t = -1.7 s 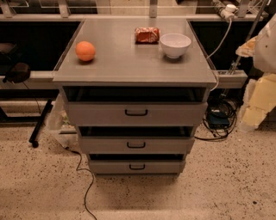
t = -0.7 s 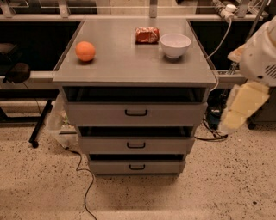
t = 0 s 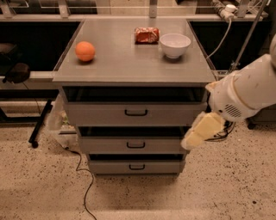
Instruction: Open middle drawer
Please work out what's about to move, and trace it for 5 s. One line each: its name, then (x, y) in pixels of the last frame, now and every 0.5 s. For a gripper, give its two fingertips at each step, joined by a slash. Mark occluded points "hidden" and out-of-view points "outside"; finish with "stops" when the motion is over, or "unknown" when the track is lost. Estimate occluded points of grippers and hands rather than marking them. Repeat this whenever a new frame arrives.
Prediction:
robot gripper with yellow fingers: (186, 147)/(185, 138) (169, 142)/(167, 135) (151, 136)/(150, 131) (158, 125)/(157, 121) (160, 122)/(159, 118) (162, 127)/(161, 123) (168, 131)/(167, 128) (175, 136)/(174, 132) (176, 138)/(176, 135) (175, 140)/(174, 136) (172, 138)/(171, 134)

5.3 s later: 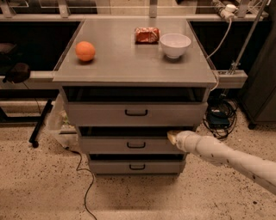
grey drawer with black handle: (136, 128) (136, 128) (136, 128) (136, 128) (136, 128) (136, 129) (136, 131) (136, 132) (136, 133) (136, 137) (136, 142)
robot gripper with yellow fingers: (169, 136)/(168, 132) (163, 134)/(163, 130) (159, 133)/(159, 129) (158, 133)/(158, 130) (159, 134)/(159, 130) (160, 135)/(160, 131) (163, 137)/(163, 133) (165, 138)/(164, 134) (168, 141)/(167, 137) (171, 145)/(169, 141) (174, 150)/(173, 146)

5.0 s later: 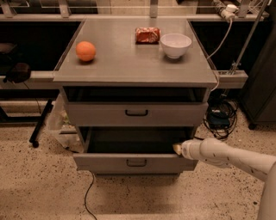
grey drawer with black handle: (136, 142) (136, 144) (136, 146) (136, 150) (136, 153) (136, 155) (136, 158) (136, 161) (136, 165) stops
robot gripper with yellow fingers: (174, 150)/(173, 146) (172, 152)/(171, 148) (170, 156)/(169, 152) (170, 159)/(169, 155) (170, 163)/(169, 160) (171, 167)/(170, 164) (172, 172)/(170, 169) (169, 177)/(167, 174) (166, 182)/(164, 179) (166, 185)/(165, 182) (167, 187)/(165, 184)

